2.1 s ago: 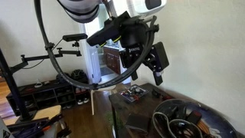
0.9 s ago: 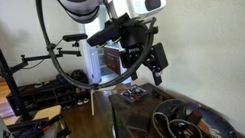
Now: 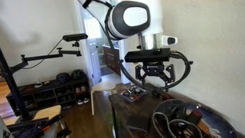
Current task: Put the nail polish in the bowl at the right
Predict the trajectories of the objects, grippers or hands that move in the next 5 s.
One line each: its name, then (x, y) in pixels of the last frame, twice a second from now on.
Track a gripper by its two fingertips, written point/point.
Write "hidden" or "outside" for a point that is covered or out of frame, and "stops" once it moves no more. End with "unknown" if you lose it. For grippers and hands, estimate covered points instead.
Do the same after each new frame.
gripper: (166, 91)/(145, 88) (171, 92)/(151, 90) (170, 93)/(150, 91) (167, 91)/(149, 91) (169, 88)/(152, 91) (172, 88)/(156, 91) (172, 88)/(156, 91) (171, 92)/(156, 95) (174, 94)/(159, 98) (174, 96)/(161, 100) (172, 99)/(164, 102)

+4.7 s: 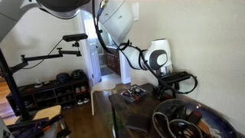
red nail polish bottle: (167, 97) (167, 97) (167, 96) (170, 97) (174, 97) (177, 100) (179, 107) (181, 112) stops
gripper: (174, 97)/(161, 101) (171, 99)/(165, 101) (171, 99)/(165, 101) (170, 93)/(163, 94) (173, 93)/(165, 93) (182, 103)/(172, 103) (184, 108)/(173, 107) (187, 112)/(176, 111) (187, 112)/(174, 111) (189, 109)/(168, 108) (186, 100)/(164, 98)

